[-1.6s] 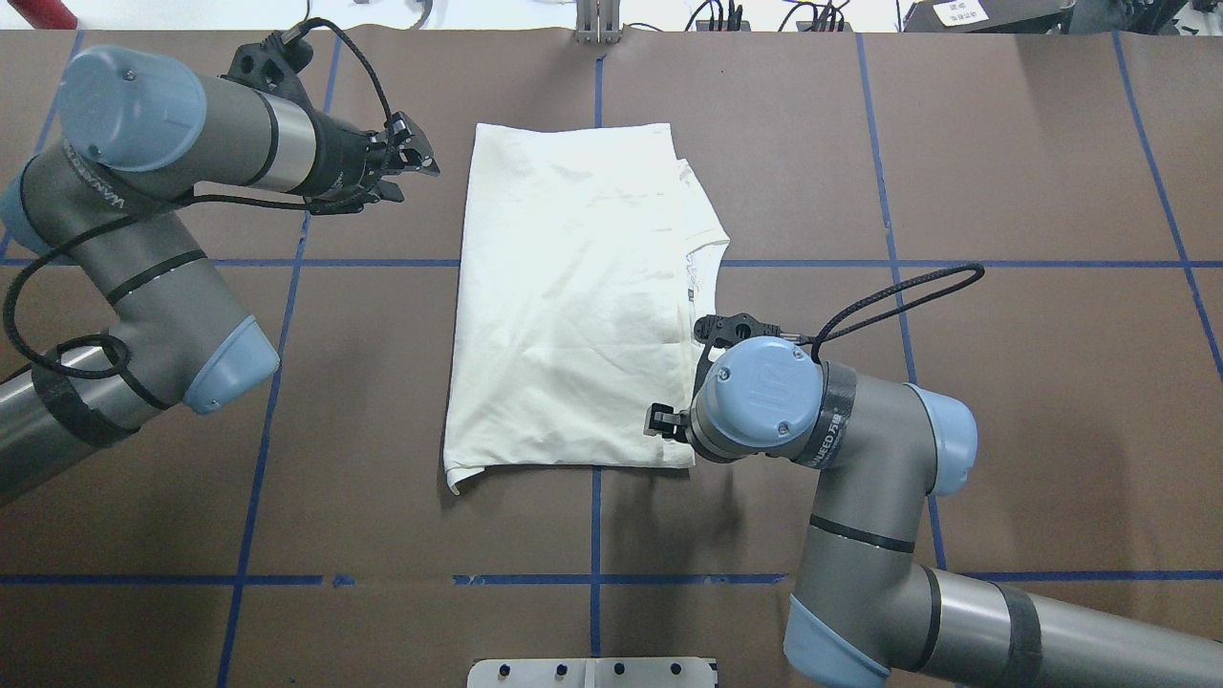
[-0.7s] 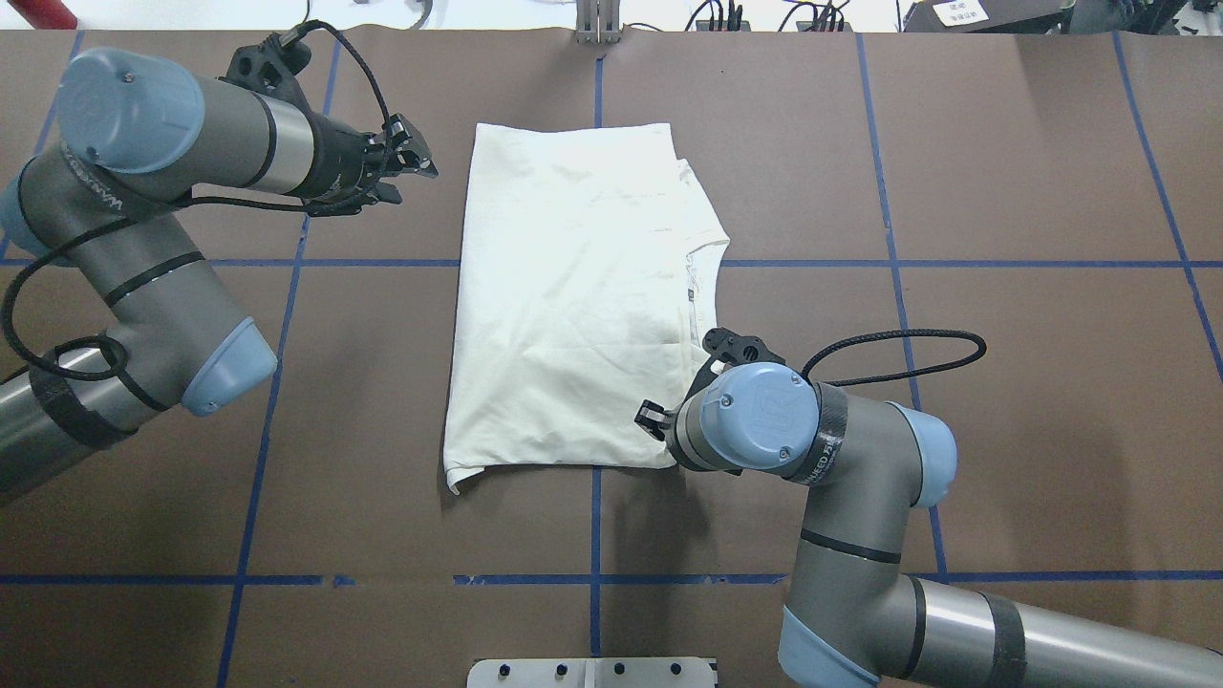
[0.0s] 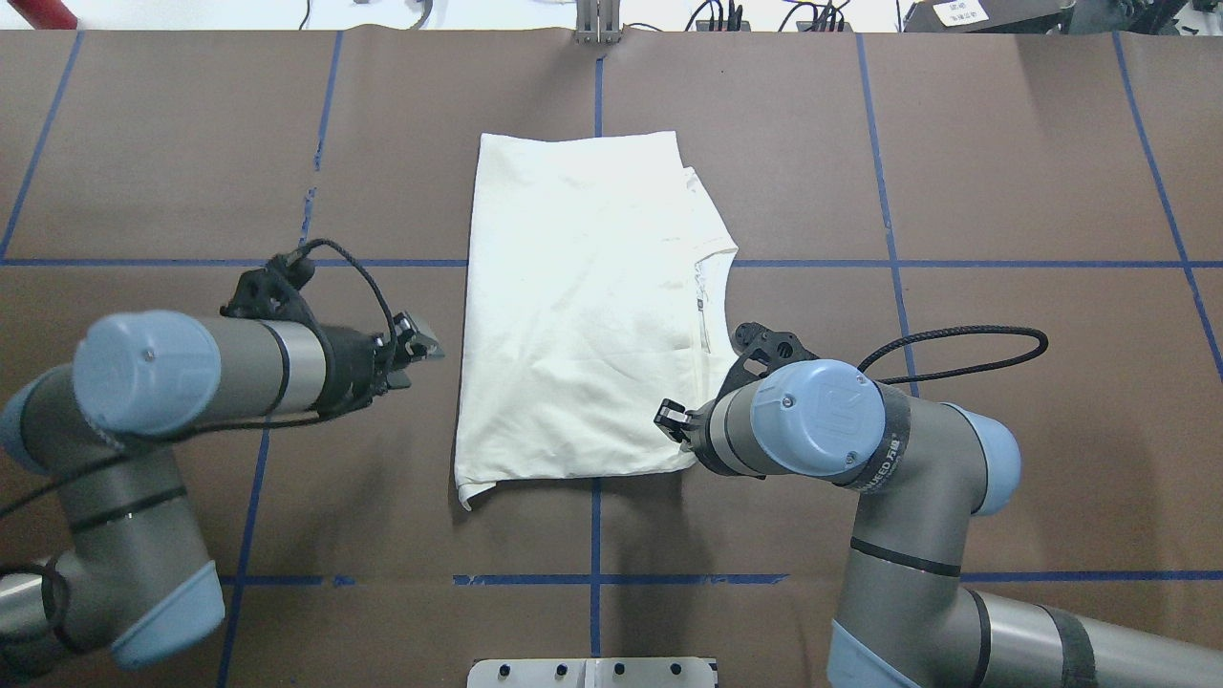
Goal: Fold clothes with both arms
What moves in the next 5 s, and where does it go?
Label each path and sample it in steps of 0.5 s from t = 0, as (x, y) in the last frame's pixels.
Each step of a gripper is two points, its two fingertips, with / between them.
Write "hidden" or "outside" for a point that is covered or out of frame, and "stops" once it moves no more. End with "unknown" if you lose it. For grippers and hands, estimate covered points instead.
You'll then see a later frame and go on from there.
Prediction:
white t-shirt: (589, 308) (590, 309) (590, 310) (590, 310) (588, 365) (586, 415) (590, 404) (597, 367) (598, 355) stops
robot's left gripper: (408, 372)/(439, 346) (431, 482)/(466, 454) (451, 495)/(484, 470) (474, 488)/(492, 475) (473, 507)/(475, 505) (468, 601)/(471, 599) (473, 440)/(476, 438) (462, 345)/(465, 343) (469, 311)/(472, 310) (462, 274)/(468, 272) (425, 299)/(436, 296)
robot's right gripper: (687, 444)/(690, 446) (691, 447)/(694, 449) (690, 447)/(693, 449) (691, 447)/(694, 449) (692, 467)/(695, 469) (702, 573)/(706, 575) (700, 455)/(704, 457) (693, 354)/(697, 357) (684, 325)/(687, 327) stops

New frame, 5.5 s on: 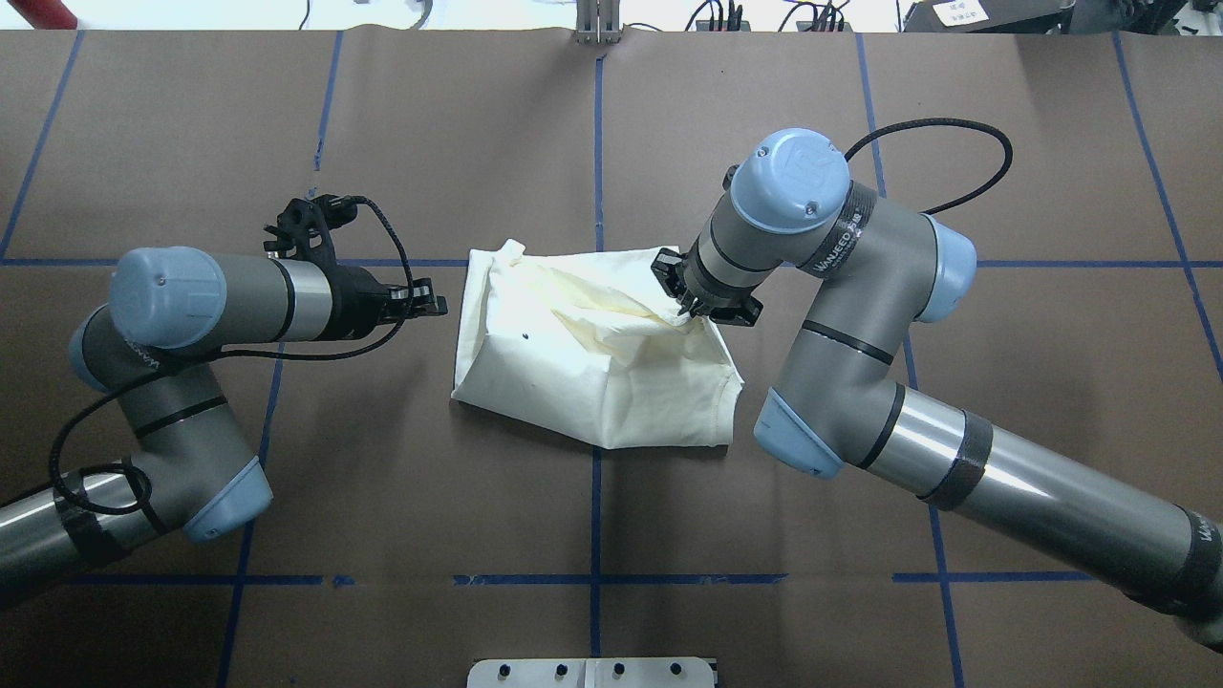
robot's left gripper: (444, 307)/(445, 307) (471, 342)/(471, 342) (476, 402)/(476, 402) (425, 458)/(426, 458) (460, 373)/(461, 372) (476, 341)/(496, 331) (483, 332)/(498, 324) (489, 322)/(491, 321) (468, 315)/(470, 314) (461, 315)/(462, 314) (451, 314)/(455, 312)
robot's right gripper: (685, 313)/(688, 315) (684, 312)/(687, 314) (684, 311)/(687, 313) (684, 311)/(687, 313) (685, 311)/(688, 313) (685, 311)/(688, 313) (684, 311)/(687, 313) (679, 307)/(682, 309) (675, 287)/(679, 289) (670, 281)/(674, 283) (658, 238)/(700, 258)

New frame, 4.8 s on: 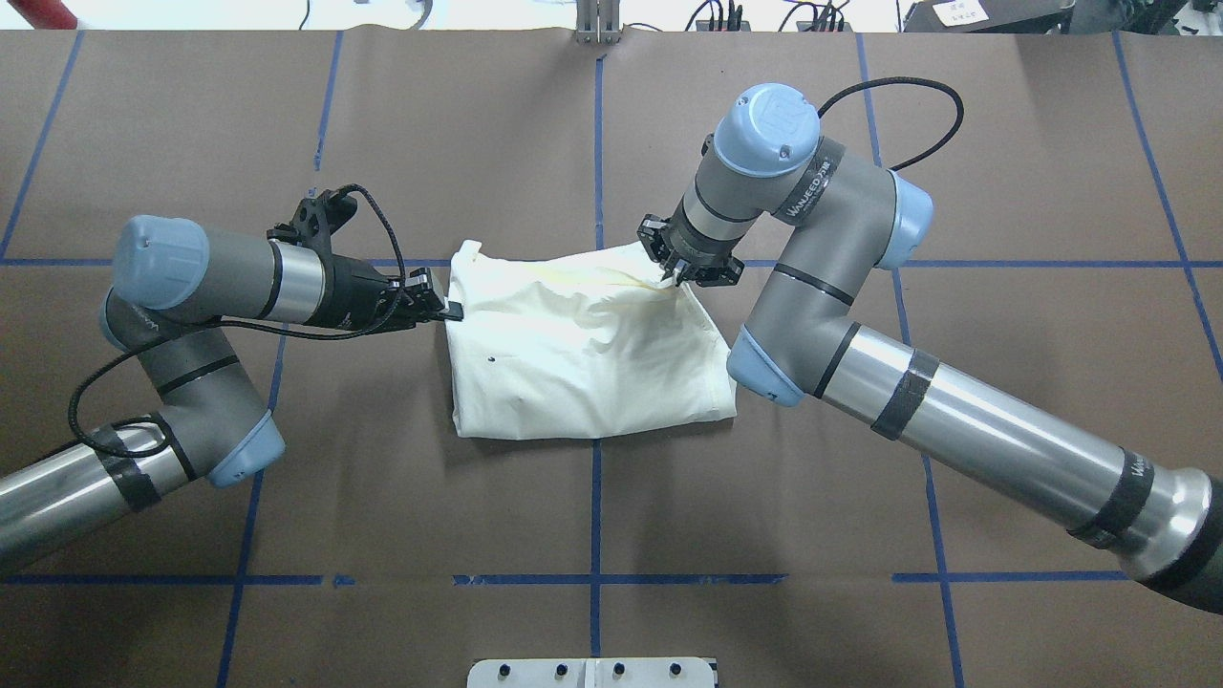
white t-shirt: (587, 344) (581, 346) (581, 346) (581, 346) (571, 350) (548, 359) (538, 363) (522, 371) stops
robot's left gripper: (456, 316)/(458, 315) (436, 315)/(456, 303) (489, 325)/(489, 325) (520, 385)/(521, 385) (489, 405)/(489, 405) (448, 413)/(448, 413) (426, 420)/(427, 420) (393, 435)/(393, 435) (379, 441)/(379, 441) (346, 446)/(346, 446) (211, 410)/(212, 410)
robot's right gripper: (657, 260)/(687, 275) (672, 192)/(734, 225) (711, 198)/(774, 233) (720, 203)/(783, 238) (718, 202)/(780, 237) (714, 204)/(777, 239) (712, 208)/(775, 242) (710, 210)/(773, 245) (707, 215)/(770, 250) (713, 215)/(776, 250) (782, 224)/(843, 258)

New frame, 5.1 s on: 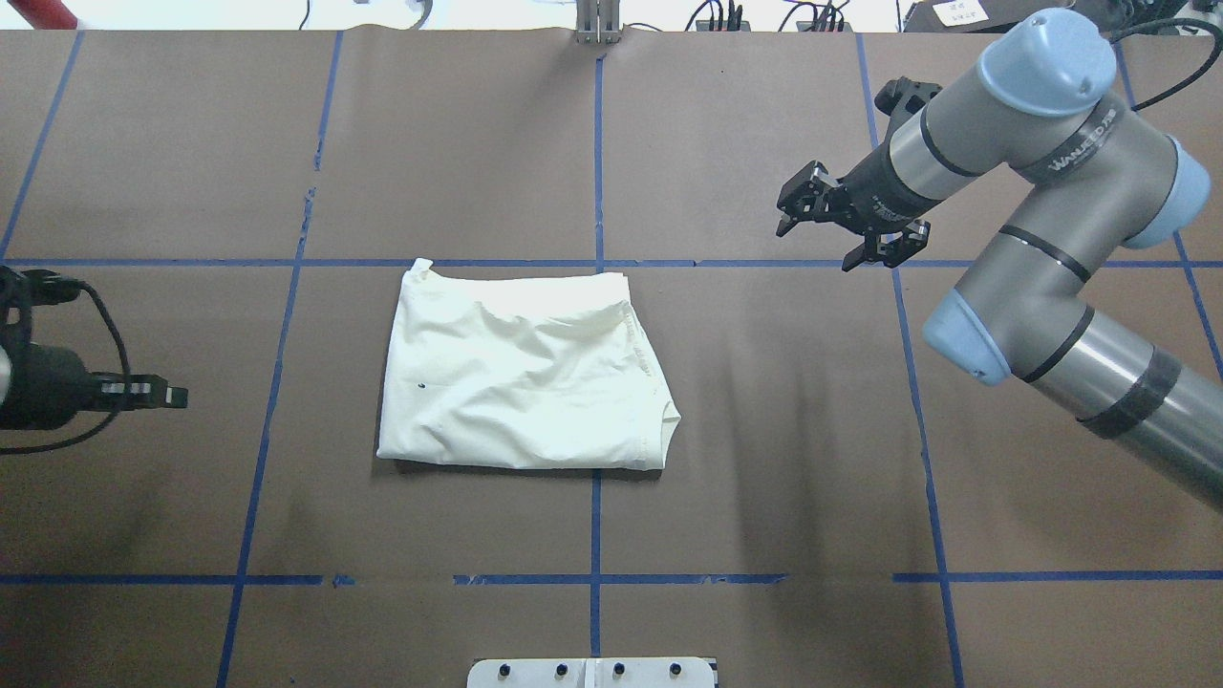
robot's left gripper: (183, 399)/(184, 399) (83, 363)/(84, 363) (76, 358)/(76, 358) (75, 358)/(75, 358) (72, 356)/(73, 356) (48, 359)/(48, 359) outside outside outside outside outside
robot's right gripper: (775, 237)/(836, 269) (678, 353)/(698, 362) (614, 363)/(614, 363) (574, 324)/(574, 324) (580, 235)/(580, 235) (699, 185)/(699, 185) (977, 208)/(977, 208) outside outside outside outside

